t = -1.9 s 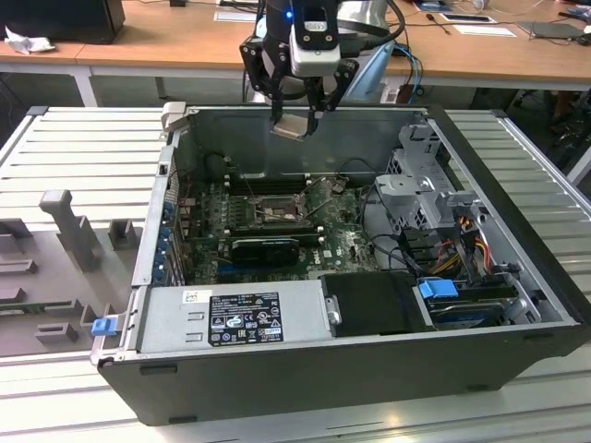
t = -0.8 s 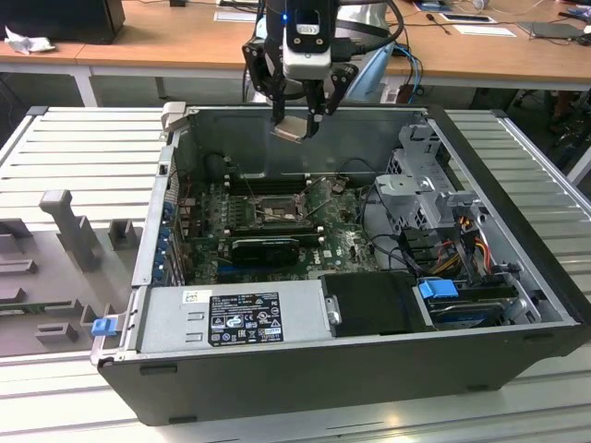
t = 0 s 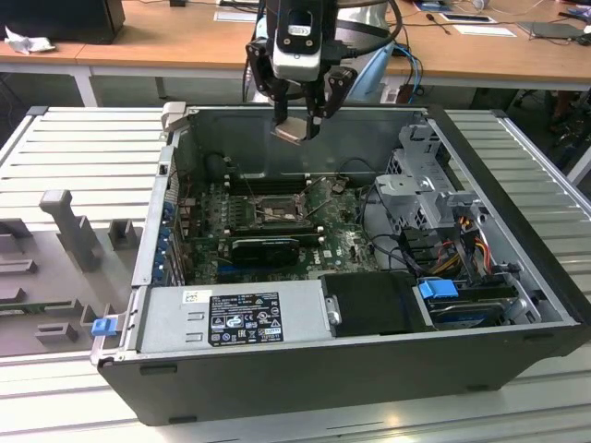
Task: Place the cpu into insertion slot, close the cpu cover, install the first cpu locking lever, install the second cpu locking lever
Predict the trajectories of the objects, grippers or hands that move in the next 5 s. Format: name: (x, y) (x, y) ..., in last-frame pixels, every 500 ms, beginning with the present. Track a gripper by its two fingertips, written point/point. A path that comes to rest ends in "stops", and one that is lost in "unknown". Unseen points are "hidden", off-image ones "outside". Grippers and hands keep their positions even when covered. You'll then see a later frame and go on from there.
silver CPU chip: (293, 130) (293, 132) (293, 133) (294, 134) (294, 135) (295, 136) (295, 137) (295, 138) stops
gripper: (310, 137)/(283, 125) (310, 139)/(284, 126) (310, 141)/(286, 127) (310, 143)/(287, 128) (309, 146)/(290, 129) (309, 147)/(291, 130) (309, 149)/(292, 131) (308, 150)/(293, 132) stops

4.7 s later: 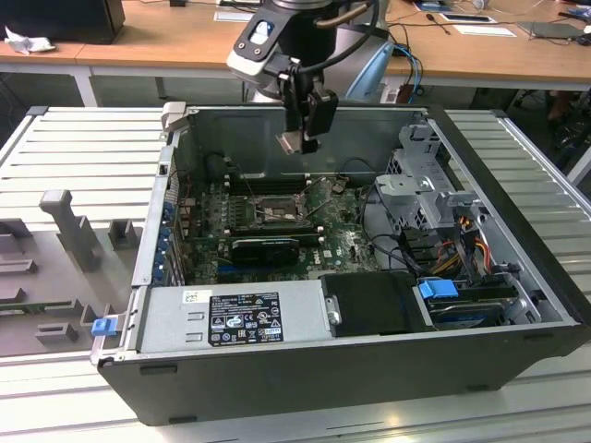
silver CPU chip: (297, 141) (298, 142) (299, 143) (298, 145) (295, 150) (291, 154) (287, 159) (286, 165) (285, 171) (284, 176) (282, 182)
gripper: (307, 153)/(295, 135) (307, 154)/(296, 135) (306, 155)/(297, 136) (305, 156)/(298, 137) (300, 160)/(295, 141) (293, 165)/(288, 145) (291, 171)/(287, 152) (290, 178)/(286, 159) (289, 184)/(285, 165) (287, 189)/(283, 170) (286, 194)/(282, 175)

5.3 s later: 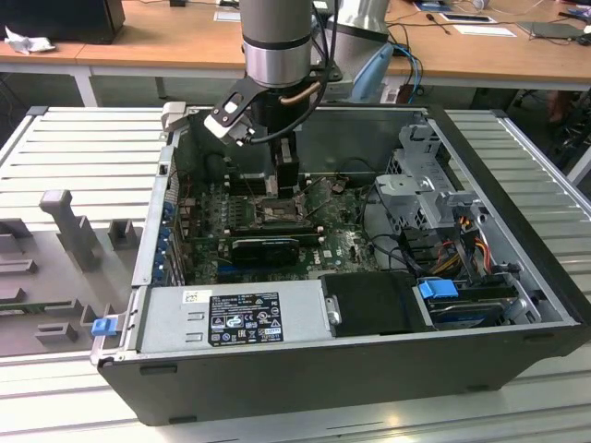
silver CPU chip: (282, 186) (281, 192) (281, 197) (280, 200) (279, 203) (279, 206) stops
gripper: (285, 198)/(282, 179) (285, 203)/(282, 184) (284, 210)/(281, 191) (283, 215)/(280, 196) (281, 217)/(279, 198) (281, 218)/(279, 200) (281, 220)/(279, 202) (281, 221)/(279, 203) (281, 221)/(279, 202) (281, 221)/(279, 199) (281, 215)/(279, 200)

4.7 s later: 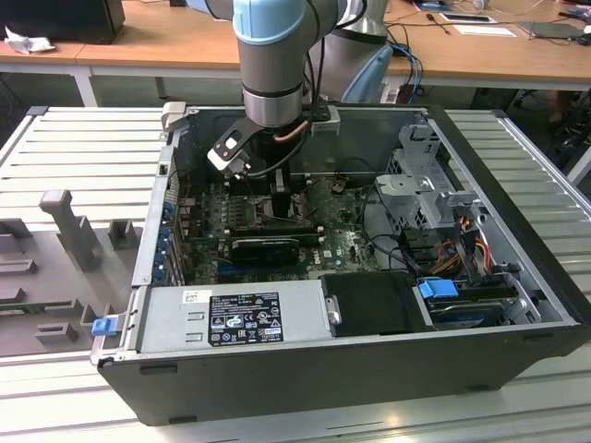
gripper: (281, 219)/(279, 198) (280, 212)/(279, 201) (279, 205)/(279, 205) (280, 203)/(279, 202) (280, 201)/(280, 201) (286, 202)/(286, 201) (287, 201)/(287, 200) (288, 191)/(288, 191) (295, 188)/(295, 188) (304, 183)/(304, 183) (313, 182)/(313, 182)

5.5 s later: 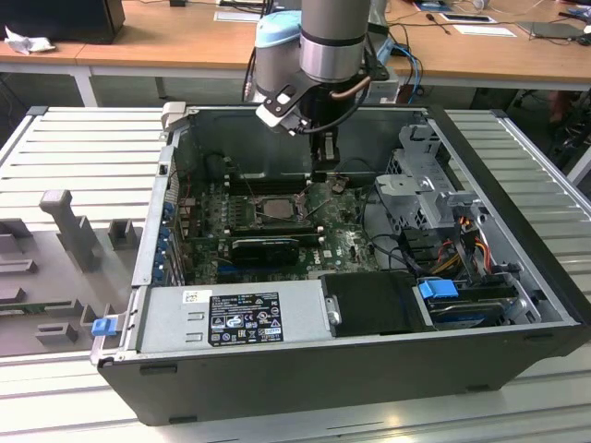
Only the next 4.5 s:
metal CPU socket cover: (315, 197) (315, 197) (315, 197) (315, 197) (314, 196) (312, 195) (310, 194) (306, 194) (303, 193) (300, 194)
gripper: (320, 182)/(320, 182) (328, 182)/(328, 182) (337, 183)/(337, 183) (341, 187)/(340, 187) (337, 190)/(336, 190) (333, 190)/(333, 190) (329, 190)/(329, 190) (320, 190)/(320, 190) (315, 190)/(315, 190) (308, 192)/(308, 192)

